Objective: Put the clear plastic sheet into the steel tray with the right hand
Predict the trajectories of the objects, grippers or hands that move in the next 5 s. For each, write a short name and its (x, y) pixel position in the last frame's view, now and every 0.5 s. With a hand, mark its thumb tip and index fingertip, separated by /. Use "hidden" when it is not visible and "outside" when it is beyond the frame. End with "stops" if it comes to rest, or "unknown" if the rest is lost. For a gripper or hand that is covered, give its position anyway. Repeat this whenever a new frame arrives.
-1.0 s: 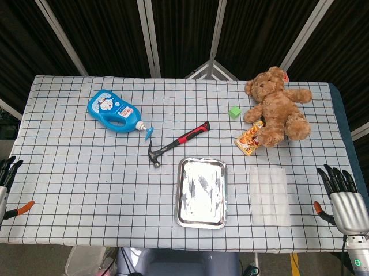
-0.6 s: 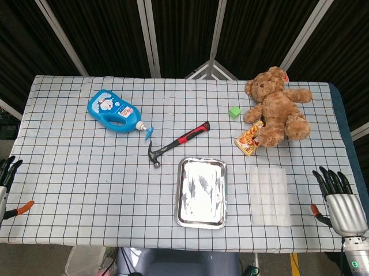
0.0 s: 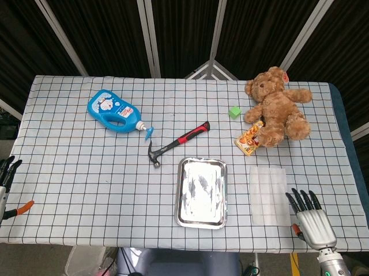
clear plastic sheet: (269, 196) (269, 196) (269, 196) (269, 196) (265, 193) (267, 191) (252, 189) (226, 189) (213, 191) (200, 198) (195, 198)
right robot hand: (293, 225)/(287, 193) (289, 231)/(281, 200) (291, 228)/(284, 199) (288, 226)/(280, 196) (280, 219)/(276, 206) (269, 213)/(269, 209) (248, 202)/(248, 199) (224, 198)/(225, 195) (217, 210)/(217, 208) (205, 219)/(204, 217) (204, 218)/(202, 216)

